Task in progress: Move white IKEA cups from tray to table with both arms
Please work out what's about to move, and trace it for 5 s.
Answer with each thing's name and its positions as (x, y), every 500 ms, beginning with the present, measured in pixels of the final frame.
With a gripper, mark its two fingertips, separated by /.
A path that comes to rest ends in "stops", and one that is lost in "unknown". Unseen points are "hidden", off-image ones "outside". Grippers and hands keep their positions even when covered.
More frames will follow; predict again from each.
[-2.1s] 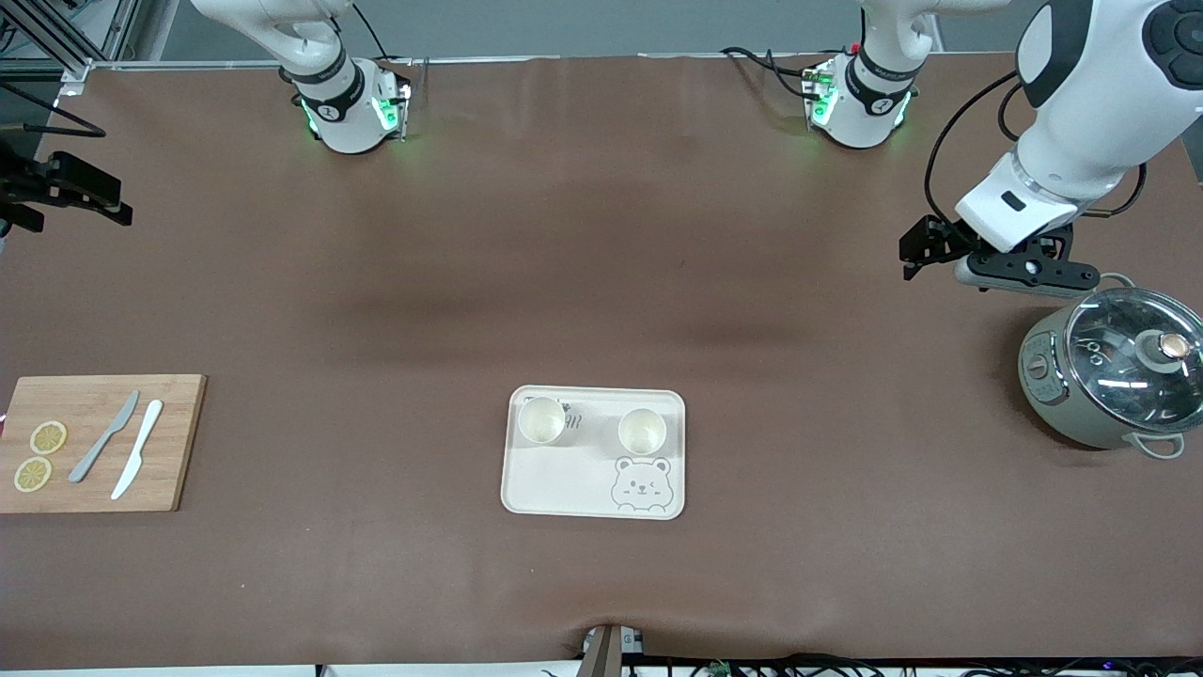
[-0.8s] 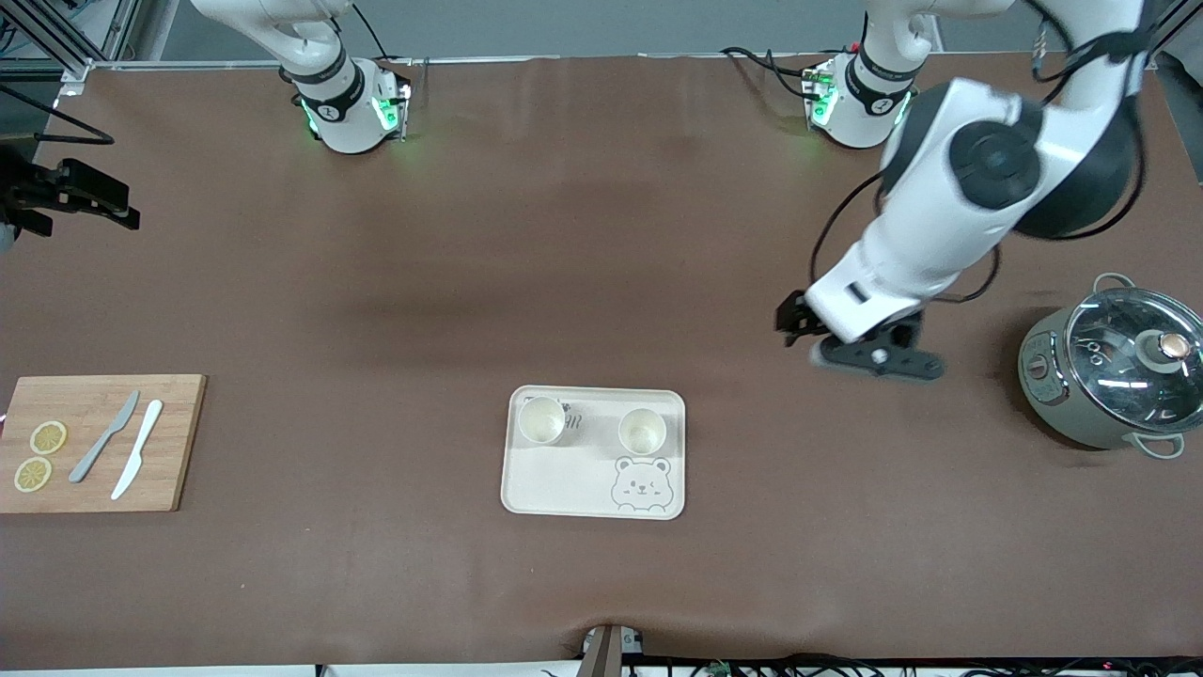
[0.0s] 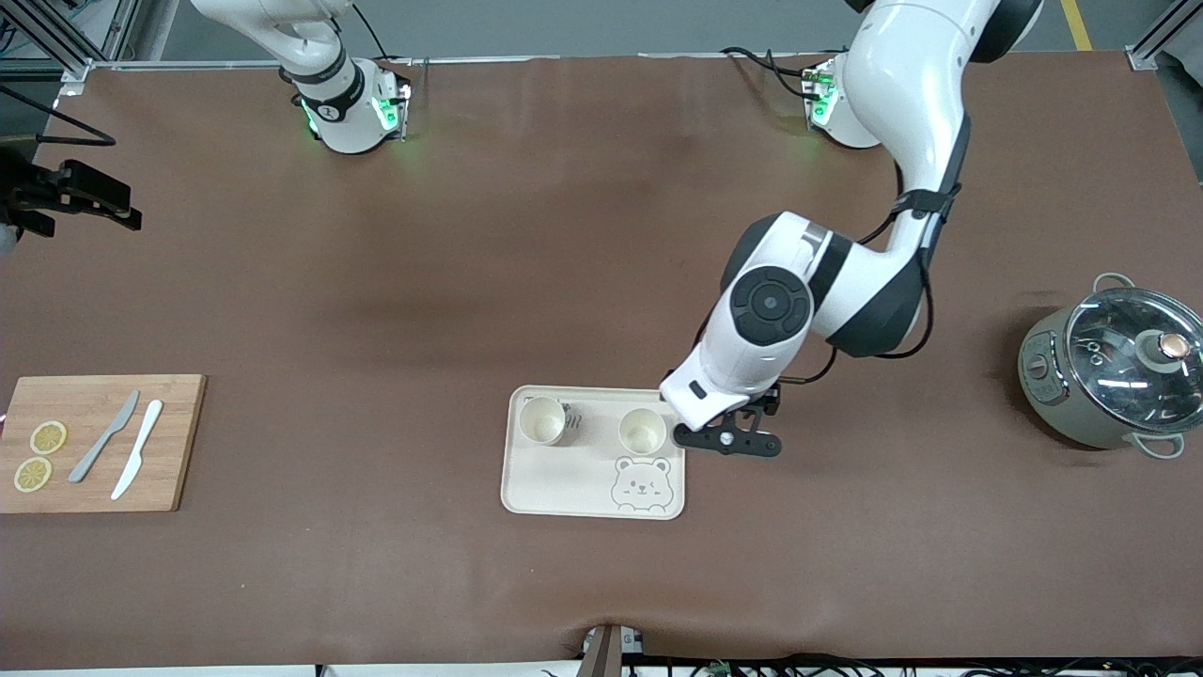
white cup: (643, 431) (643, 431) (643, 431) (643, 431) (643, 431) (642, 431) (641, 431) (656, 426) (706, 401) (770, 357) (811, 318)
robot's left gripper: (680, 404)/(741, 412) (660, 427)/(716, 433) (646, 436)/(700, 441) (634, 438)/(686, 442) (634, 438)/(686, 443) (645, 440)/(669, 442) (656, 443)/(658, 443) (667, 439)/(669, 439) (729, 413)/(731, 413) (795, 360)/(797, 360) (831, 328)/(833, 329)
robot's right gripper: (58, 229)/(137, 222) (64, 234)/(143, 226) (67, 237)/(145, 229) (68, 237)/(146, 229) (71, 238)/(148, 231) (79, 244)/(155, 236) (99, 261)/(172, 254) (110, 270)/(180, 263) (141, 283)/(204, 275) (192, 293)/(253, 283) (248, 330)/(307, 329)

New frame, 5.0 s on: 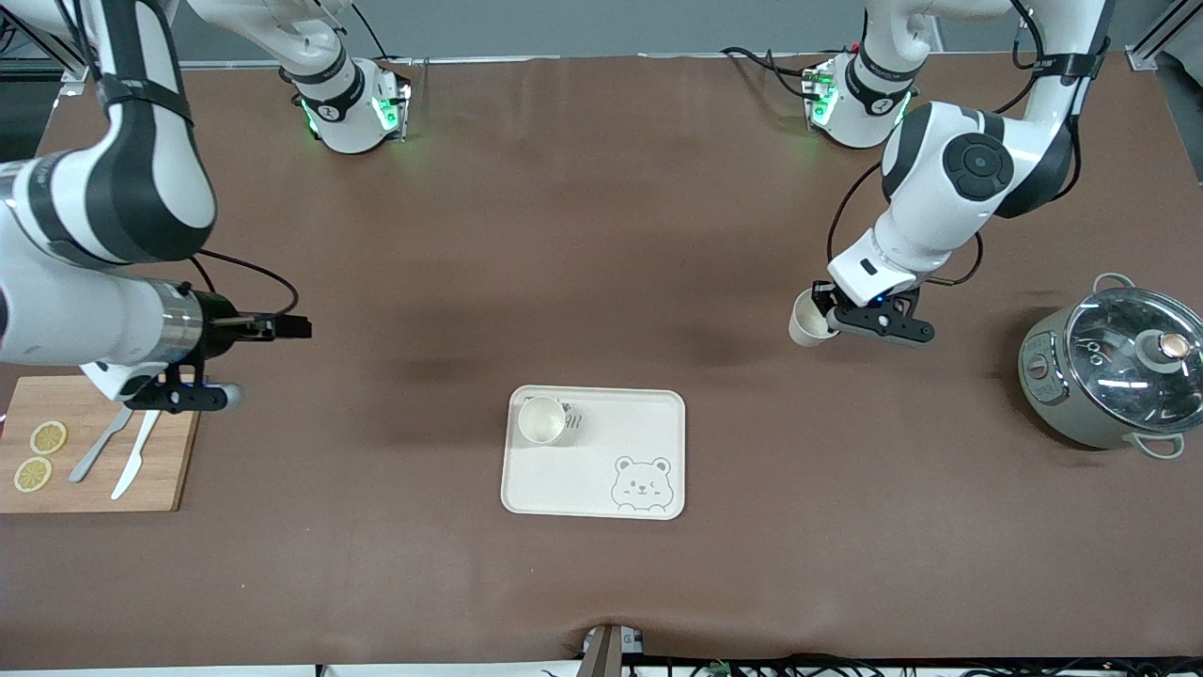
white cup: (812, 318) (815, 319) (825, 324) (841, 325) stops
white cup: (543, 419) (543, 419) (543, 419) (543, 419) (543, 419) (543, 419) (543, 419) (542, 418) (498, 405) (432, 385) (342, 365)
robot's left gripper: (831, 328)/(833, 329) (831, 327)/(833, 328) (848, 334)/(849, 334) (859, 334)/(861, 334) (853, 333)/(855, 334) (850, 336)/(851, 336) (848, 338)/(852, 339) (835, 333)/(872, 346) (835, 338)/(882, 354) (834, 346)/(882, 362) (856, 355)/(911, 367)
robot's right gripper: (249, 330)/(308, 330) (321, 359)/(376, 371) (403, 373)/(451, 398) (452, 379)/(494, 410) (488, 378)/(526, 413) (507, 384)/(541, 419) (528, 398)/(539, 410) (534, 404)/(535, 405) (499, 396)/(500, 396) (417, 379)/(418, 379) (308, 363)/(309, 363)

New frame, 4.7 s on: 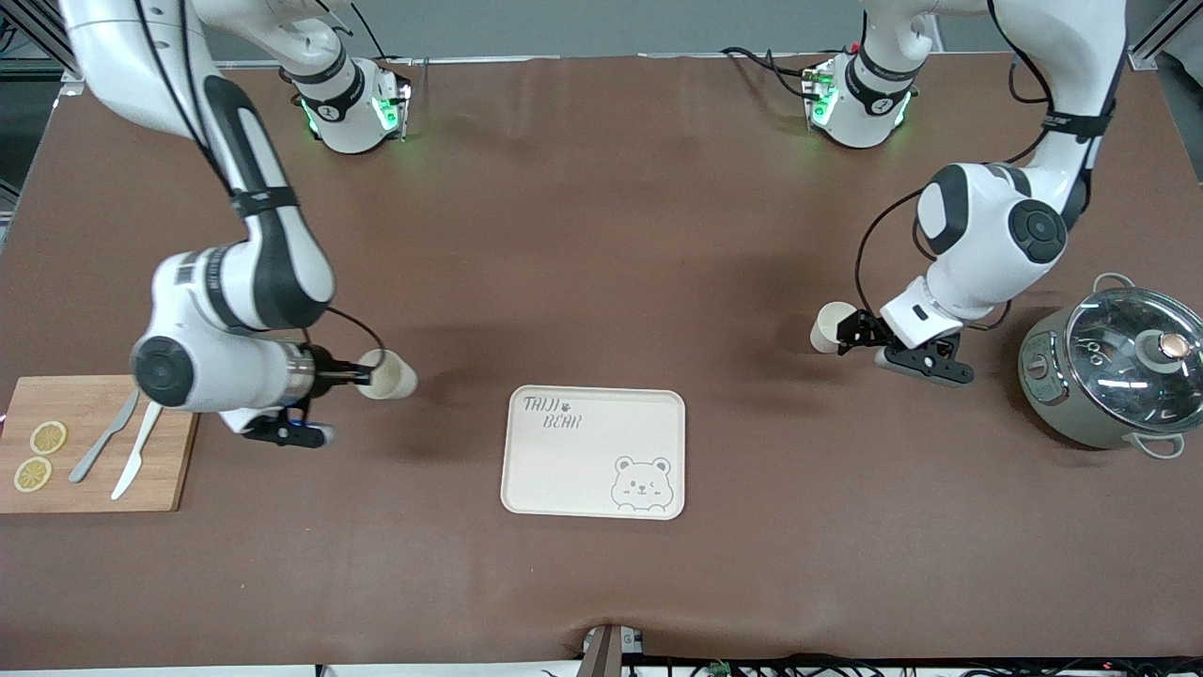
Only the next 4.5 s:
white cup: (389, 376) (304, 355) (291, 358) (283, 358) stops
robot's left gripper: (843, 351)/(894, 366) (860, 357)/(917, 369) (882, 345)/(946, 362) (899, 335)/(967, 352) (909, 314)/(978, 331) (924, 306)/(998, 323) (924, 300)/(996, 317) stops
robot's right gripper: (364, 371)/(365, 372) (278, 358)/(279, 358) (259, 363)/(260, 363) (257, 362)/(258, 361) (250, 363)/(264, 358) (223, 370)/(270, 351) (176, 383)/(232, 360) (118, 377)/(185, 369) (92, 306)/(161, 296) (60, 271)/(138, 263)

